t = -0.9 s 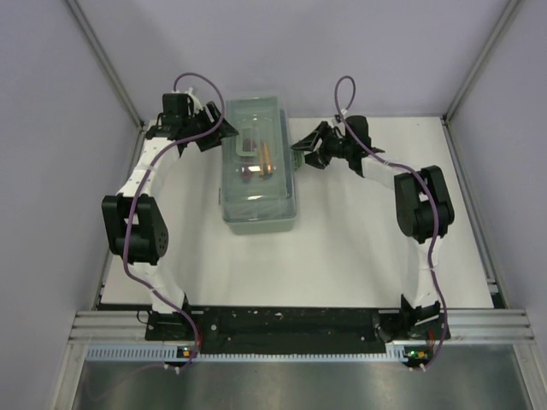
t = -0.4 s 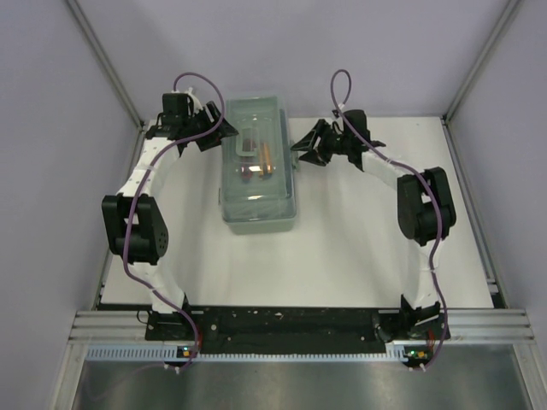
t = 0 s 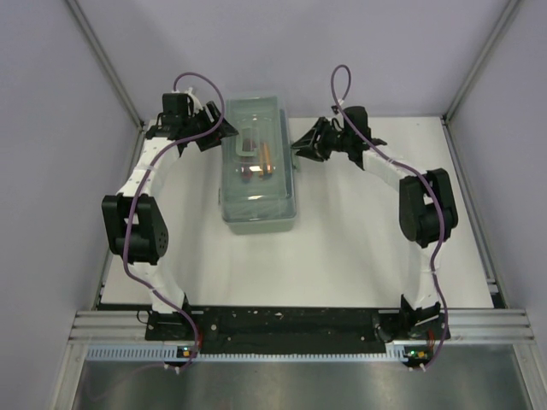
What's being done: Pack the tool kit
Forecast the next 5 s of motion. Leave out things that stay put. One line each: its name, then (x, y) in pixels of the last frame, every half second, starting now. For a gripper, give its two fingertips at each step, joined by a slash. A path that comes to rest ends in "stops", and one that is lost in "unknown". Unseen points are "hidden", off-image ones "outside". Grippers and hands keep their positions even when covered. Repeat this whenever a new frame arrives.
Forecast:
robot's right gripper: (290, 148)/(295, 154) (291, 152)/(292, 153) (289, 152)/(290, 154) (306, 148)/(312, 159) (303, 144)/(304, 158) (308, 146)/(313, 159) (294, 152)/(298, 165) (290, 145)/(289, 161) (289, 150)/(294, 167) (290, 153)/(295, 170) (291, 158)/(297, 169)

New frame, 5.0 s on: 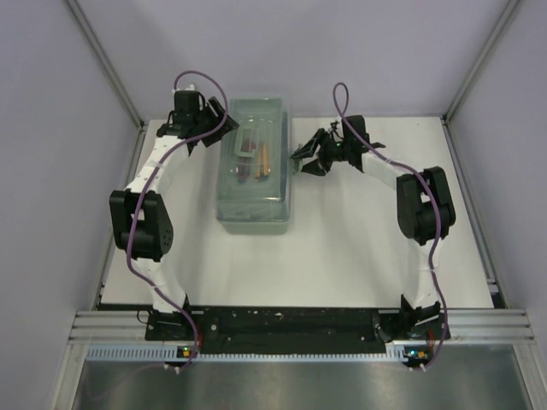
robot's left gripper: (224, 138)/(238, 127) (224, 138)/(238, 127) (225, 137)/(238, 127) (225, 137)/(239, 127) (229, 137)/(244, 127) (234, 138)/(247, 129) (237, 137)/(249, 128) (218, 137)/(237, 122) (165, 162)/(192, 148) (159, 215)/(187, 204) (156, 225)/(188, 215)
robot's right gripper: (291, 158)/(297, 169) (292, 160)/(298, 167) (292, 161)/(295, 165) (293, 160)/(296, 164) (322, 146)/(324, 148) (300, 177)/(300, 177) (297, 178)/(297, 179) (340, 164)/(341, 165) (380, 169)/(402, 179) (419, 197)/(440, 214) (438, 221)/(460, 239)

